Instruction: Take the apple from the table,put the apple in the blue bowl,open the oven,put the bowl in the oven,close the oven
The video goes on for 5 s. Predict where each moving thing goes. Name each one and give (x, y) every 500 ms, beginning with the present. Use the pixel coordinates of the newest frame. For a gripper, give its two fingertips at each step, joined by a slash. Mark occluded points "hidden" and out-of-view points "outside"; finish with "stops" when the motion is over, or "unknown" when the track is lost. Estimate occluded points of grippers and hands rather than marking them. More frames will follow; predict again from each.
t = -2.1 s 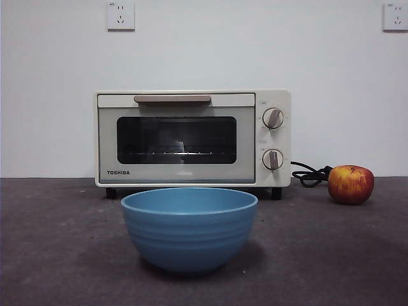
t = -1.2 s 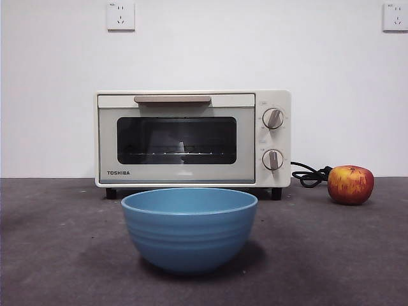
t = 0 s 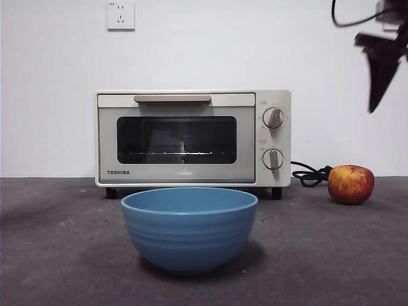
red-yellow apple: (351, 185) (351, 185) (351, 185) (357, 170) (338, 59) (223, 60) (181, 131) (184, 202) (188, 219) (191, 222) (192, 222)
left gripper: outside outside (2, 72)/(2, 72) outside outside outside outside outside outside (54, 60)/(59, 57) (129, 57)/(133, 55)
right gripper: (371, 112)/(407, 121) (341, 148)/(392, 156) (330, 183)/(383, 190) (334, 167)/(379, 173) (310, 54)/(369, 61) (190, 49)/(260, 68) (145, 125)/(218, 135) (147, 202)/(217, 198) (144, 203)/(221, 202) (138, 180)/(224, 190) outside

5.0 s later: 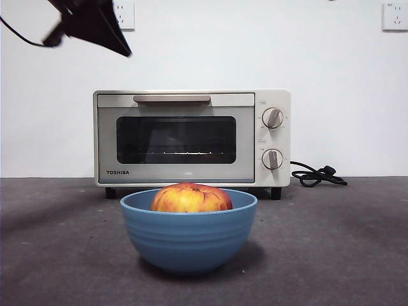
cream oven door with window: (177, 138) (177, 138) (176, 139) (171, 141) (168, 146) (165, 155) (163, 169) (162, 190) stops
left gripper: (128, 56)/(131, 54) (153, 84)/(156, 82) (155, 98)/(158, 96) (159, 109)/(163, 107) (162, 124)/(167, 122) (158, 145)/(163, 142) (151, 164)/(156, 162) (134, 122)/(140, 119) (92, 11)/(99, 9) outside outside
right gripper: outside outside (399, 36)/(403, 41) (378, 25)/(383, 31) (378, 25)/(383, 31) (382, 26)/(387, 33) (383, 27)/(388, 34) (369, 40)/(375, 46) (303, 105)/(314, 112) (242, 160)/(272, 170) (238, 197)/(255, 202)

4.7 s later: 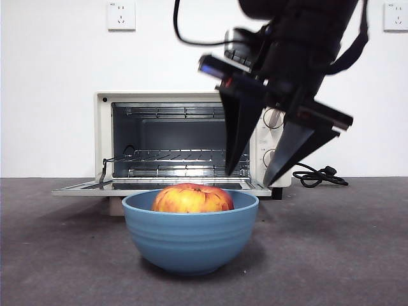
red-yellow apple: (192, 222) (194, 217) (182, 175) (179, 138) (200, 128) (201, 135) stops
blue bowl: (189, 231) (194, 227) (182, 183) (178, 144) (199, 133) (200, 140) stops
left gripper: outside outside outside outside outside outside outside outside (15, 19)/(24, 16) (21, 106)/(29, 102) (31, 175)/(37, 170)
right gripper: (228, 175)/(266, 186) (243, 209)/(249, 210) (224, 167)/(229, 168) (214, 132)/(218, 133) (230, 126)/(233, 128) (228, 131)/(237, 134) (224, 127)/(245, 134) (227, 104)/(251, 110) (236, 28)/(252, 32) (282, 13)/(288, 16) (327, 24)/(331, 29)

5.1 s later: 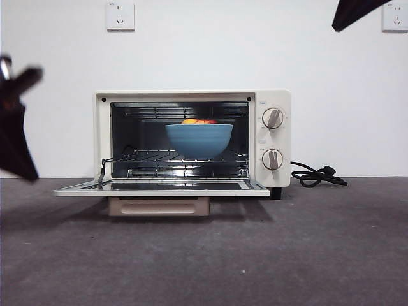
red-yellow apple: (200, 136) (200, 136) (200, 136) (201, 130) (202, 125) (201, 130) stops
blue bowl: (200, 142) (200, 142) (200, 142) (201, 134) (201, 130) (201, 135) stops
cream oven door with window: (162, 190) (162, 190) (162, 190) (164, 170) (168, 150) (174, 141) (177, 138) stops
left gripper: (32, 182)/(38, 178) (55, 217)/(61, 212) (55, 213)/(60, 209) (73, 189)/(77, 186) (88, 156)/(91, 153) (106, 107)/(108, 104) outside outside outside outside outside

